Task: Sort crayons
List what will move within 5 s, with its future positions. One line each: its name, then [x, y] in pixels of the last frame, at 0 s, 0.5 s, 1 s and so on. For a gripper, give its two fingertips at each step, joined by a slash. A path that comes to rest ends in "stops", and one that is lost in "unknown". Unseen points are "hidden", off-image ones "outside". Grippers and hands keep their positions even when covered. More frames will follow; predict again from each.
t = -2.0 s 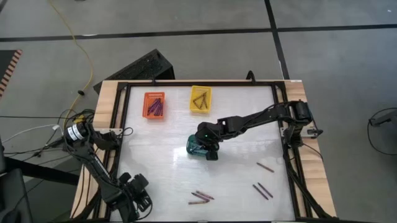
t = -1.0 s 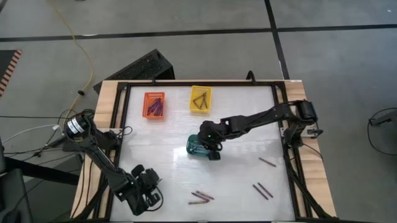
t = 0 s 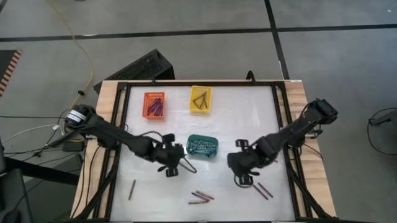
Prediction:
brown crayon: [269, 158] [269, 157] [270, 156] [270, 155] hidden hidden hidden [270, 155] [265, 156] [257, 157] [238, 146]
green crayon: [181, 157] hidden hidden hidden hidden hidden hidden hidden hidden hidden [202, 147]
left gripper: [179, 157]/[179, 159] [187, 151]/[187, 154] [194, 146]/[194, 149] [199, 143]/[198, 146] [199, 144]/[198, 146] [199, 144]/[199, 147] [199, 144]/[199, 147] [200, 144]/[199, 147] [200, 143]/[199, 148] [200, 140]/[197, 150] [195, 142]/[192, 154]
right gripper: [239, 168]/[238, 158] [256, 168]/[256, 158] [272, 168]/[275, 158] [281, 167]/[285, 157] [273, 163]/[276, 154] [267, 160]/[270, 152] [266, 157]/[268, 151] [265, 155]/[266, 151] [259, 154]/[261, 152] [252, 155]/[253, 152] [233, 144]/[234, 141]

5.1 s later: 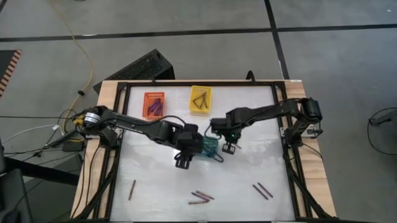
brown crayon: [234, 144] hidden hidden hidden hidden hidden hidden hidden hidden hidden [199, 97]
left gripper: [194, 142]/[190, 155] [182, 165]/[177, 177] [153, 177]/[155, 189] [128, 191]/[136, 201] [126, 195]/[134, 203] [127, 193]/[134, 200] [128, 190]/[136, 196] [130, 189]/[134, 193] [131, 188]/[133, 191] [140, 180]/[142, 182] [156, 160]/[157, 162]
right gripper: [229, 141]/[230, 139] [212, 113]/[212, 110] [203, 100]/[204, 98] [198, 100]/[199, 97] [198, 100]/[199, 97] [198, 100]/[199, 97] [198, 100]/[199, 97] [197, 102]/[199, 96] [196, 104]/[198, 96] [196, 109]/[197, 101] [203, 123]/[204, 115]

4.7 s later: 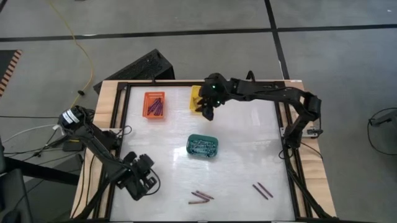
brown crayon: hidden hidden [182, 128] hidden hidden hidden hidden hidden hidden [202, 103] [202, 103]
left gripper: [145, 177]/[147, 178] [163, 149]/[164, 151] [186, 122]/[186, 124] [196, 105]/[196, 107] [202, 103]/[202, 105] [200, 101]/[201, 103] [198, 98]/[202, 105] [205, 98]/[209, 106] [214, 121]/[217, 129] [221, 137]/[222, 145] [220, 140]/[221, 149]
right gripper: [195, 111]/[197, 103] [208, 131]/[208, 123] [222, 168]/[220, 158] [235, 191]/[234, 180] [251, 200]/[253, 189] [261, 206]/[265, 197] [260, 203]/[265, 195] [261, 203]/[265, 195] [259, 199]/[264, 193] [259, 196]/[263, 192] [258, 197]/[259, 195]

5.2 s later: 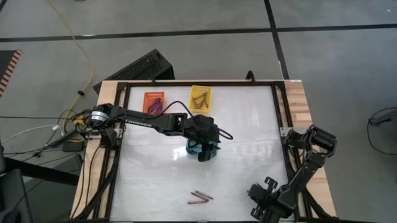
purple crayon: [255, 196] [242, 186] hidden hidden [202, 108] [199, 117] [197, 129] [198, 138] [198, 147] [198, 148] [197, 146]
left gripper: [220, 141]/[220, 149] [209, 159]/[207, 170] [200, 171]/[199, 182] [198, 173]/[199, 181] [197, 174]/[198, 182] [190, 163]/[194, 169] [189, 152]/[193, 157] [194, 148]/[197, 154] [200, 144]/[201, 151] [201, 145]/[201, 150] [200, 144]/[200, 145]
right gripper: [256, 198]/[257, 196] [243, 188]/[245, 187] [226, 159]/[228, 156] [212, 128]/[213, 125] [206, 115]/[207, 113] [200, 119]/[201, 117] [197, 130]/[198, 128] [199, 139]/[199, 136] [200, 147]/[200, 145] [201, 149]/[200, 146] [203, 149]/[202, 144]

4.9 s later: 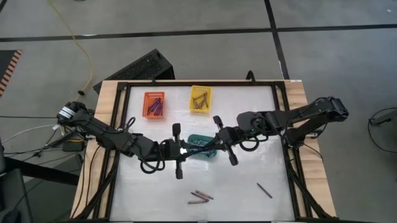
purple crayon: [198, 149] [189, 131] hidden [155, 104] stops
purple crayon: [265, 190] [265, 190] [265, 190] [265, 190] [265, 190] [265, 190] [264, 191] [260, 190] [248, 182] [237, 173] [226, 164]
left gripper: [202, 147]/[202, 149] [193, 128]/[193, 130] [163, 103]/[163, 105] [155, 103]/[157, 104] [154, 103]/[157, 105] [153, 103]/[158, 106] [159, 100]/[165, 107] [173, 106]/[176, 115] [189, 128]/[187, 138] [199, 139]/[199, 150] [208, 151]/[211, 161]
right gripper: [202, 151]/[201, 147] [208, 142]/[207, 133] [225, 149]/[225, 140] [239, 167]/[240, 158] [250, 180]/[253, 172] [262, 193]/[267, 186] [263, 192]/[265, 190] [259, 191]/[261, 189] [248, 183]/[249, 181] [236, 174]/[237, 172] [224, 165]/[224, 162]

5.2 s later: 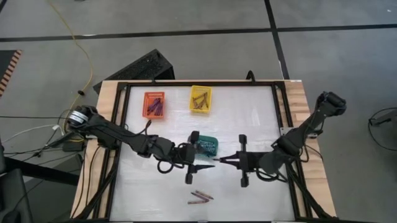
purple crayon: [221, 160] [218, 160] [215, 159] [207, 152] hidden [155, 102] [155, 105] stops
left gripper: [212, 155]/[215, 166] [213, 157]/[215, 163] [215, 158]/[215, 160] [209, 151]/[209, 153] [175, 113]/[176, 116] [159, 102]/[161, 103] [154, 103]/[156, 104] [152, 102]/[158, 106] [158, 113]/[161, 120] [170, 141]/[168, 151] [179, 169]/[177, 180]
right gripper: [220, 161]/[220, 159] [218, 161]/[218, 158] [217, 161]/[217, 158] [218, 157]/[219, 150] [225, 157]/[226, 147] [227, 167]/[228, 158] [229, 172]/[229, 163] [229, 175]/[230, 166] [219, 195]/[218, 185] [211, 201]/[211, 192] [210, 200]/[211, 192]

